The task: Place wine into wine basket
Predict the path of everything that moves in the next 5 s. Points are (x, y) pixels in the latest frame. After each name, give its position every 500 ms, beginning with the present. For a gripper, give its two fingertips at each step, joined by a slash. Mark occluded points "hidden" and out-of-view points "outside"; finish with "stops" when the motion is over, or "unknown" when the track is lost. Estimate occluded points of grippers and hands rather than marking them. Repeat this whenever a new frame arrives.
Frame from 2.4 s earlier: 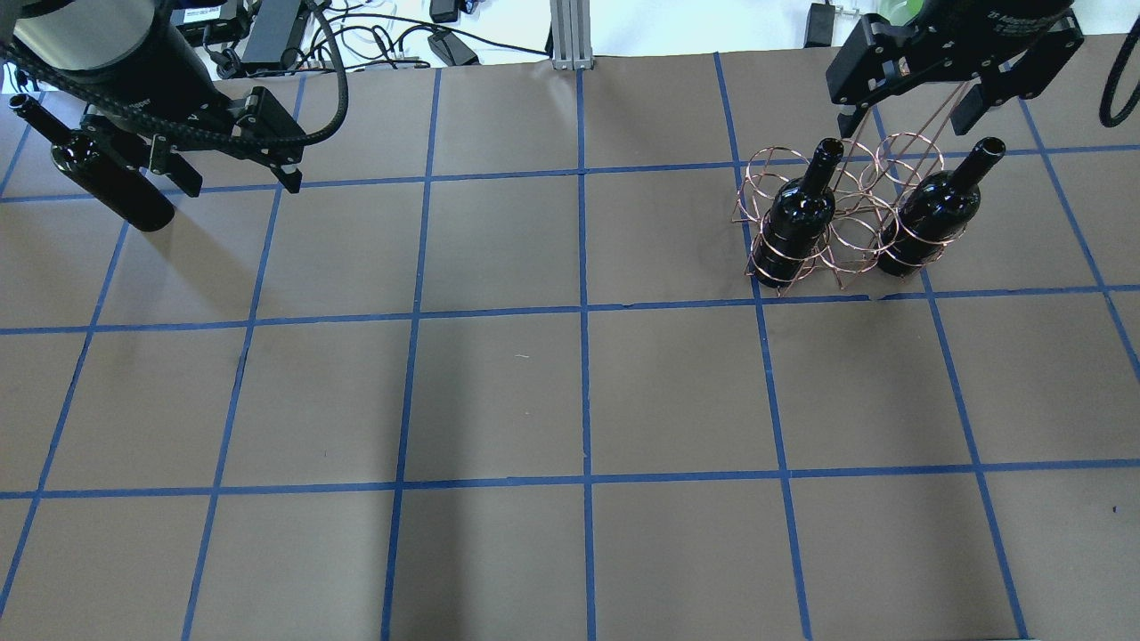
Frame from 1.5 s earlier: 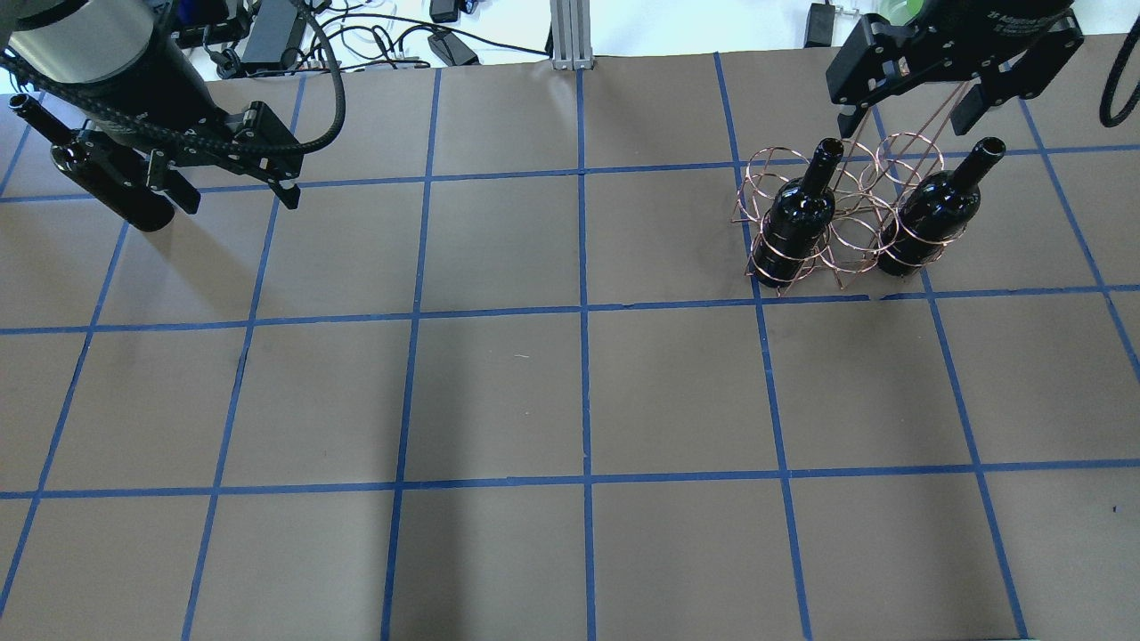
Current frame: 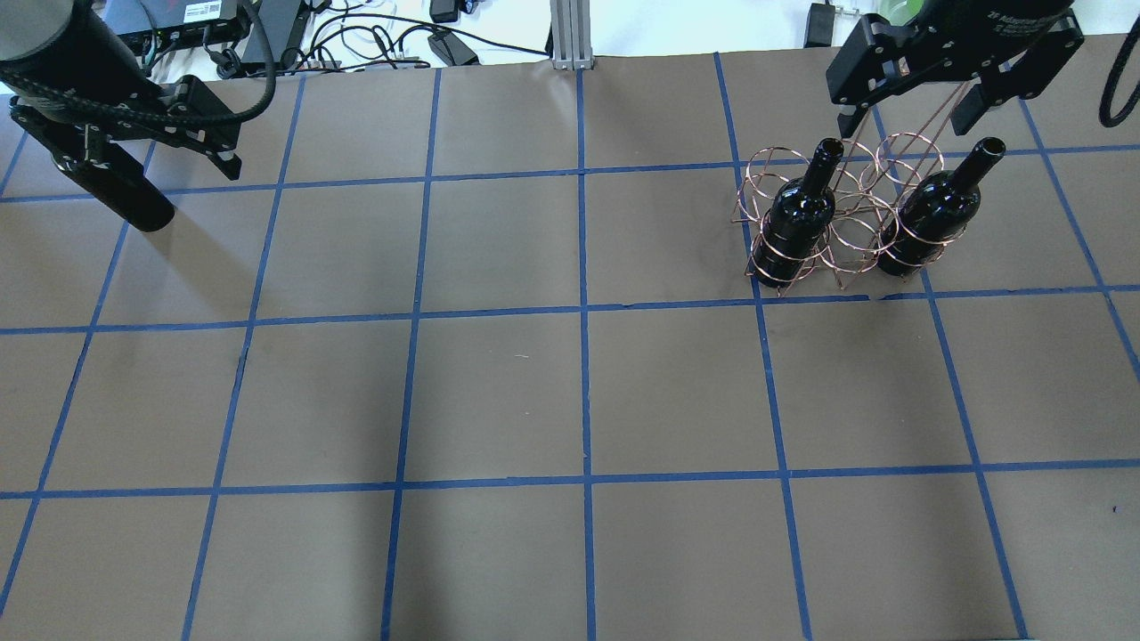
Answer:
robot's left gripper: (147, 181)/(239, 175) (38, 120)/(129, 119) outside/(28, 104) outside outside/(29, 101) outside/(54, 115) (1, 119)/(65, 122) (11, 119)/(73, 120) (20, 120)/(74, 121) (31, 122)/(67, 123) (34, 120)/(65, 122)

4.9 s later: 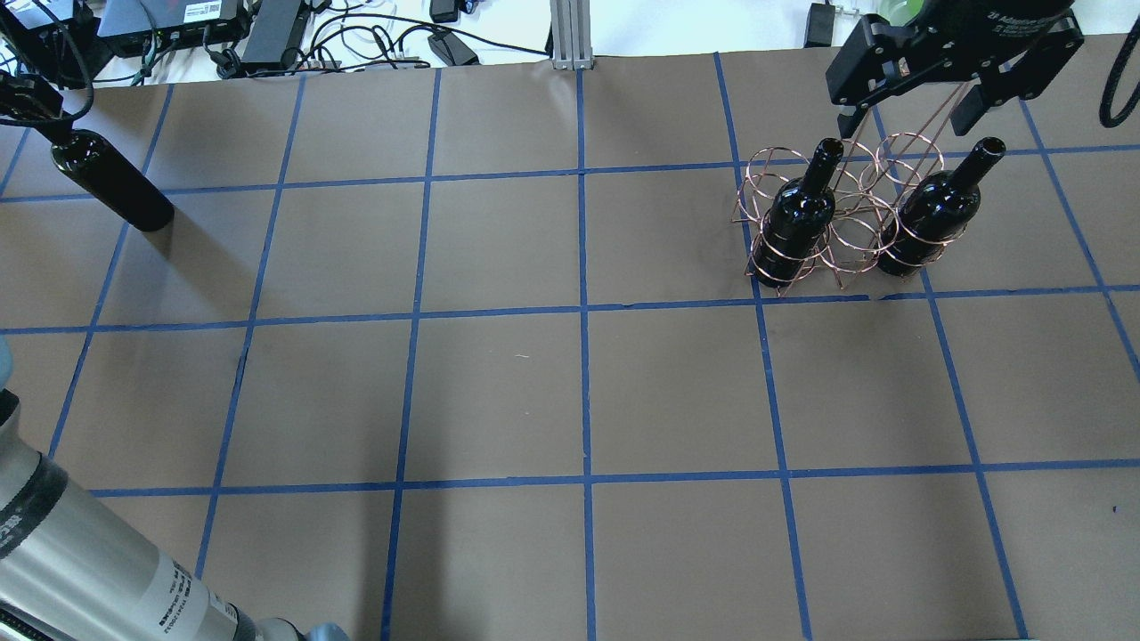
dark wine bottle: (102, 169) (98, 166) (115, 149) (202, 134) (301, 161) (387, 196) (444, 234) (467, 260) (475, 273) (483, 280) (484, 276)
robot's left gripper: (31, 120)/(65, 122) (37, 119)/(59, 120) (19, 96)/(43, 96) (133, 66)/(158, 64) (242, 99)/(269, 96) (351, 142)/(379, 138) (416, 187)/(443, 183) (435, 211)/(462, 208) (440, 219)/(466, 217) (453, 228)/(479, 225) (453, 225)/(480, 223)

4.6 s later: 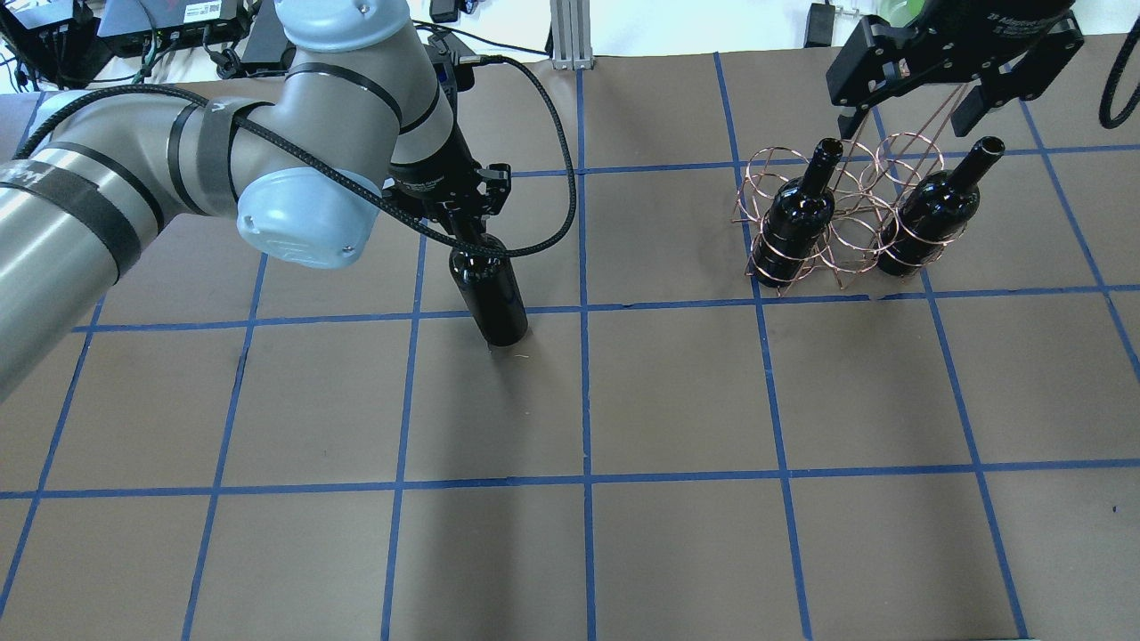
robot's left gripper: (453, 228)/(480, 225) (453, 224)/(480, 222) (453, 221)/(479, 219) (453, 224)/(481, 222) (425, 228)/(495, 221) (393, 189)/(475, 179) (320, 126)/(406, 107) (254, 158)/(337, 147) (195, 162)/(281, 154) (180, 166)/(267, 159) (196, 170)/(282, 163)
robot's right gripper: (847, 129)/(953, 127) (848, 129)/(953, 127) (848, 129)/(953, 127) (848, 129)/(953, 127) (848, 129)/(953, 127) (849, 129)/(954, 126) (793, 117)/(889, 113) (638, 125)/(727, 126) (488, 179)/(572, 181) (445, 222)/(524, 223) (449, 240)/(523, 239)

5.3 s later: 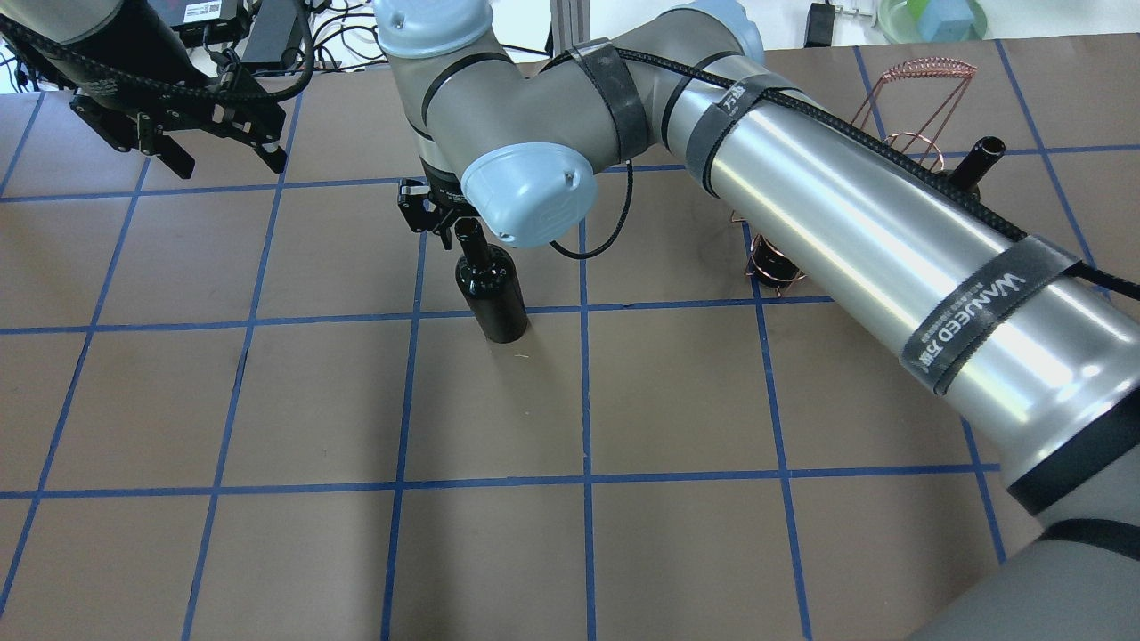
dark wine bottle: (490, 283) (490, 285) (535, 251) (683, 231) (815, 211) (880, 176) (897, 157) (896, 153) (896, 157) (884, 178) (872, 198)
robot's left gripper: (194, 172)/(280, 167) (197, 188)/(281, 182) (192, 189)/(276, 182) (194, 189)/(278, 183) (193, 190)/(276, 184) (192, 193)/(275, 189) (193, 196)/(275, 192) (188, 195)/(272, 191) (186, 196)/(269, 191) (185, 186)/(267, 181) (179, 181)/(263, 175)
robot's right gripper: (452, 240)/(518, 238) (471, 239)/(498, 238) (504, 199)/(533, 198) (666, 168)/(697, 168) (849, 149)/(881, 146) (916, 110)/(948, 106) (910, 80)/(941, 74) (923, 85)/(953, 79) (916, 89)/(945, 84) (903, 108)/(931, 103) (883, 133)/(909, 128)

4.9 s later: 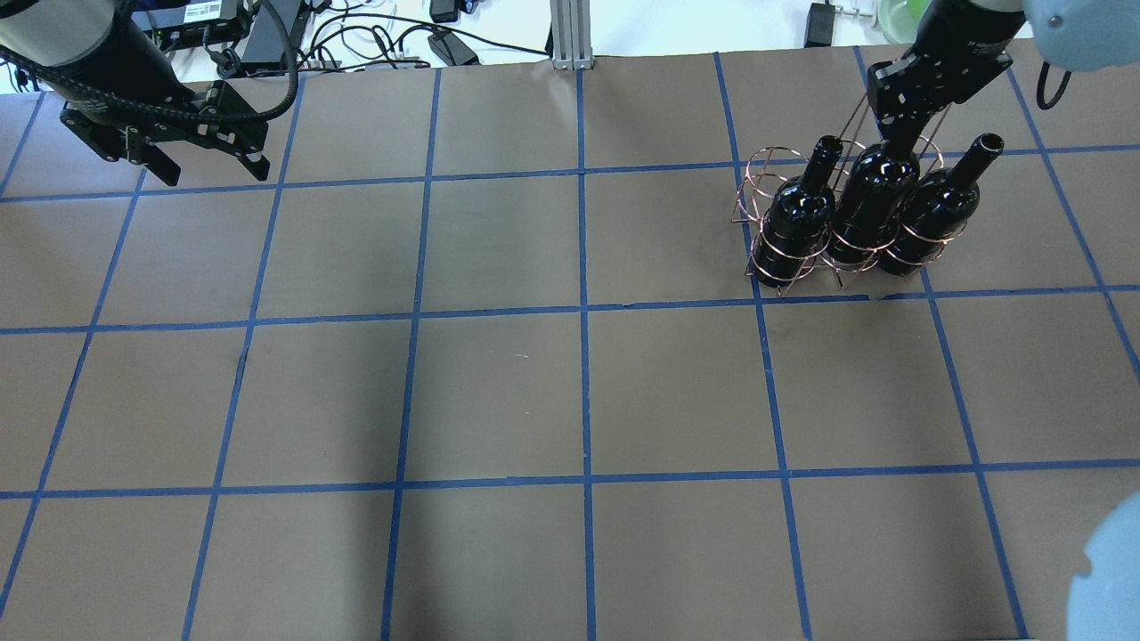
robot's left gripper: (179, 179)/(262, 174) (186, 184)/(269, 179) (201, 189)/(287, 187) (239, 187)/(330, 183) (232, 198)/(328, 195) (229, 211)/(326, 209) (229, 215)/(326, 213) (236, 223)/(332, 221) (240, 226)/(335, 222) (267, 225)/(357, 217) (264, 238)/(354, 232)
robot's right gripper: (888, 128)/(914, 123) (881, 135)/(909, 130) (880, 117)/(957, 103) (908, 126)/(1008, 111) (794, 176)/(894, 163) (764, 167)/(865, 154) (771, 142)/(875, 133) stops

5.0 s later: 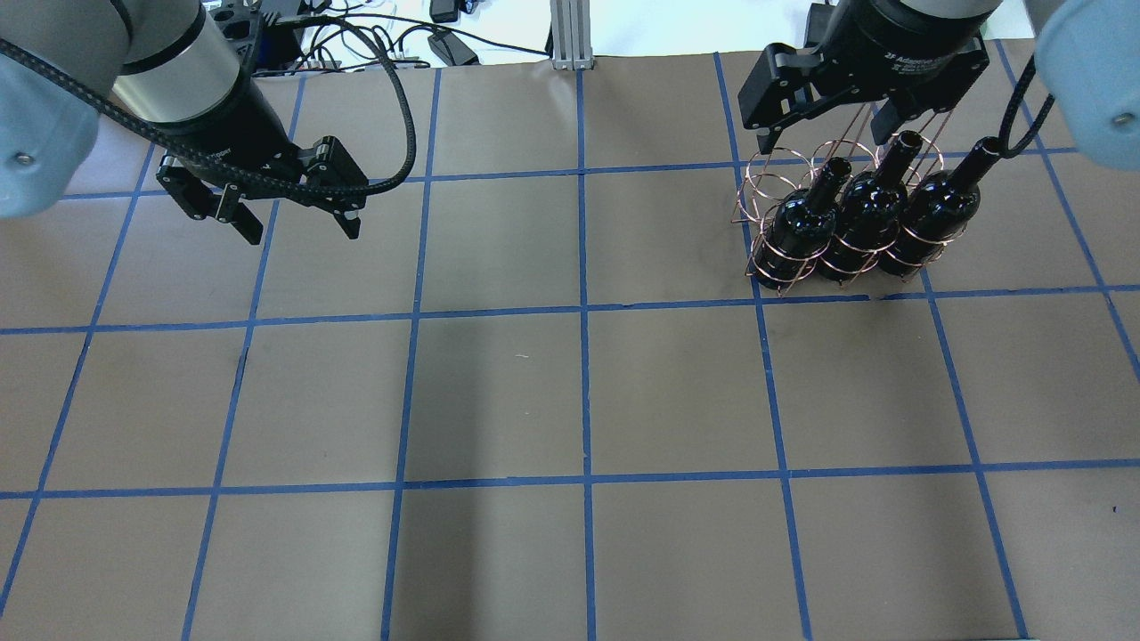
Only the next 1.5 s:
robot's left gripper: (265, 238)/(354, 232) (243, 224)/(338, 217) stops

